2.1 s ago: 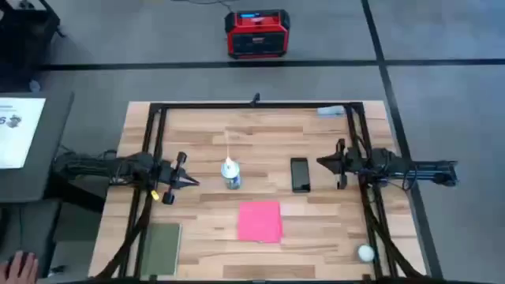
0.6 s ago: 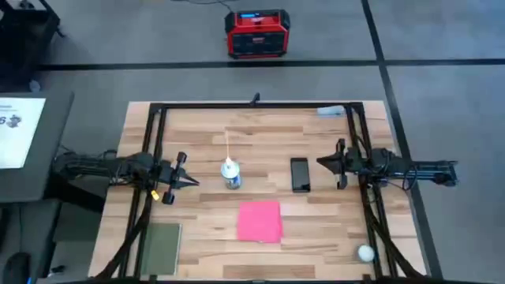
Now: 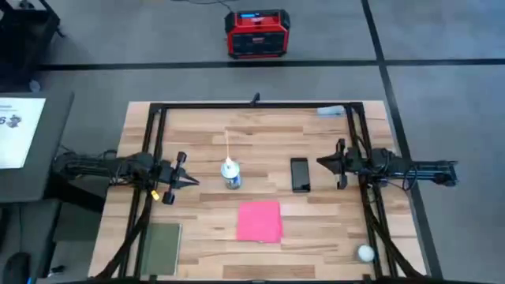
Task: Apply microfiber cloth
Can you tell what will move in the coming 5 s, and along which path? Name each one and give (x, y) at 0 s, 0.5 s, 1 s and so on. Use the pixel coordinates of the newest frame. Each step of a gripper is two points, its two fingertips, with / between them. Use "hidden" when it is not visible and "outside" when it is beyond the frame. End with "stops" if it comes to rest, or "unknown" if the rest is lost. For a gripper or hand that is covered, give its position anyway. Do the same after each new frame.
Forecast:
spray can with straw: (231, 174) (231, 174) (231, 174) (231, 174) (231, 174) (232, 181) (232, 195) (233, 201) stops
left gripper: (200, 185)/(200, 183) (201, 172)/(201, 169) (205, 157)/(203, 151) (211, 148)/(211, 144) (226, 147)/(226, 145) (237, 165)/(237, 163) (240, 184)/(240, 181) (243, 179)/(243, 177) (247, 162)/(247, 160) (252, 145)/(252, 143) (270, 151)/(270, 149)

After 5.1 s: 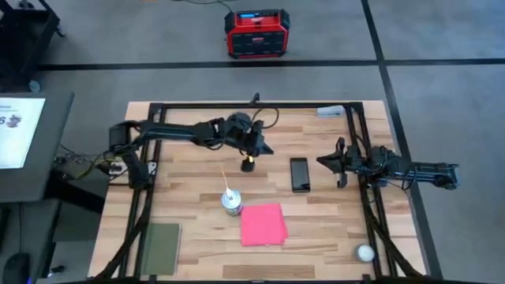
black smartphone: (300, 174) (300, 174) (300, 174) (299, 174) (296, 173) (290, 172) (282, 170) (278, 168) (274, 167) stops
left gripper: (274, 153)/(274, 151) (285, 164)/(285, 162) (295, 172)/(296, 170) (300, 178)/(301, 176) (296, 178)/(297, 176) (290, 177)/(290, 174) (282, 175)/(283, 173) (261, 165)/(262, 163) (240, 155)/(240, 153) (229, 152)/(229, 150) (232, 160)/(232, 158)
right gripper: (316, 159)/(316, 160) (316, 159)/(316, 160) (316, 159)/(316, 160) (316, 159)/(316, 160) (316, 159)/(316, 160) (316, 159)/(316, 160) (316, 159)/(316, 160) (312, 159)/(312, 160) (309, 159)/(309, 161) (304, 160)/(304, 162) (297, 161)/(297, 163)

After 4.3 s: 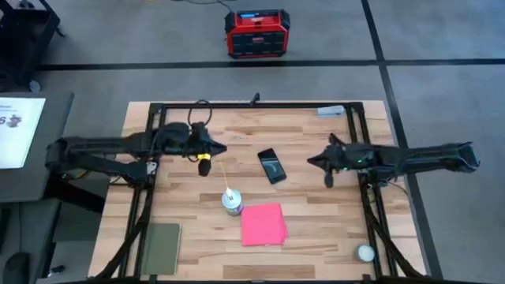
left gripper: (227, 149)/(227, 148) (230, 157)/(230, 155) (234, 164)/(234, 162) (237, 166)/(237, 162) (241, 167)/(240, 160) (242, 166)/(241, 157) (243, 166)/(241, 155) (245, 163)/(243, 155) (245, 163)/(243, 155) (250, 165)/(249, 157) (252, 165)/(251, 157)
right gripper: (307, 159)/(307, 161) (300, 161)/(300, 162) (293, 162)/(293, 164) (290, 165)/(290, 167) (289, 168)/(289, 170) (282, 171)/(282, 173) (273, 172)/(273, 174) (273, 169)/(273, 170) (274, 164)/(274, 166) stops

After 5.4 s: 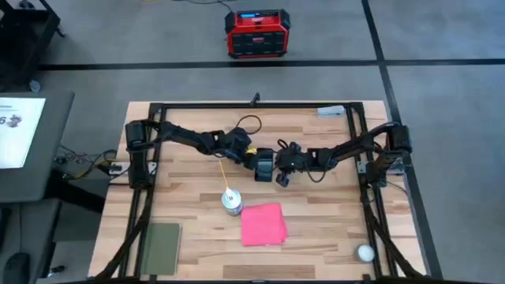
black smartphone: (264, 165) (263, 165) (257, 162) (259, 162) (261, 160) (262, 159) (259, 160) (256, 158) (234, 138) (212, 123) (202, 140)
left gripper: (256, 166)/(255, 157) (256, 166)/(255, 157) (256, 166)/(254, 157) (257, 165)/(255, 159) (257, 163)/(256, 159) (257, 162)/(256, 159) (256, 162)/(255, 160) (253, 161)/(252, 159) (236, 142)/(235, 140) (215, 128)/(215, 125) (208, 144)/(207, 142)
right gripper: (273, 163)/(273, 165) (271, 163)/(271, 165) (264, 163)/(264, 165) (266, 162)/(266, 164) (270, 159)/(270, 161) (271, 155)/(271, 157) (268, 151)/(268, 153) (265, 148)/(265, 149) (271, 154)/(271, 155) (269, 161)/(269, 163) (262, 168)/(263, 170)

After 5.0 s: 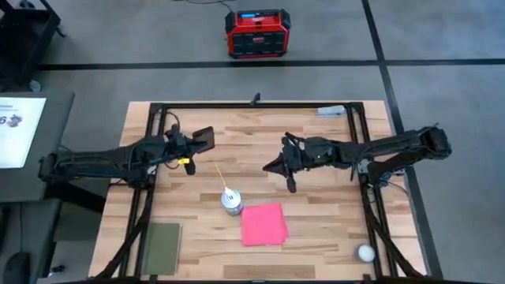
right gripper: (262, 168)/(263, 170) (244, 174)/(245, 175) (238, 176)/(239, 177) (233, 178)/(234, 180) (229, 180)/(230, 182) (226, 182)/(228, 185) (224, 183)/(226, 186) (225, 180)/(228, 183) (224, 185)/(227, 188) stops

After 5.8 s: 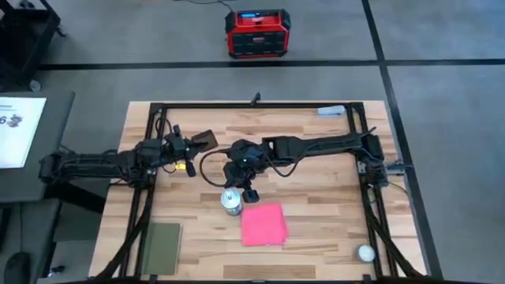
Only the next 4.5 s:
black smartphone: (203, 142) (204, 141) (208, 140) (202, 139) (200, 139) (209, 139) (216, 139) (220, 139) stops
left gripper: (208, 144)/(208, 142) (210, 144)/(209, 141) (214, 142)/(213, 140) (208, 141)/(207, 139) (207, 142)/(206, 140) (215, 143)/(214, 140) (223, 142)/(222, 140) (227, 142)/(226, 140) stops
right gripper: (223, 185)/(226, 188) (223, 185)/(226, 188) (221, 188)/(224, 190) (227, 177)/(229, 179) (242, 172)/(243, 174) (262, 179)/(263, 181) (271, 194)/(273, 198) (272, 206)/(277, 212) (268, 211)/(273, 218) (267, 213)/(272, 222)

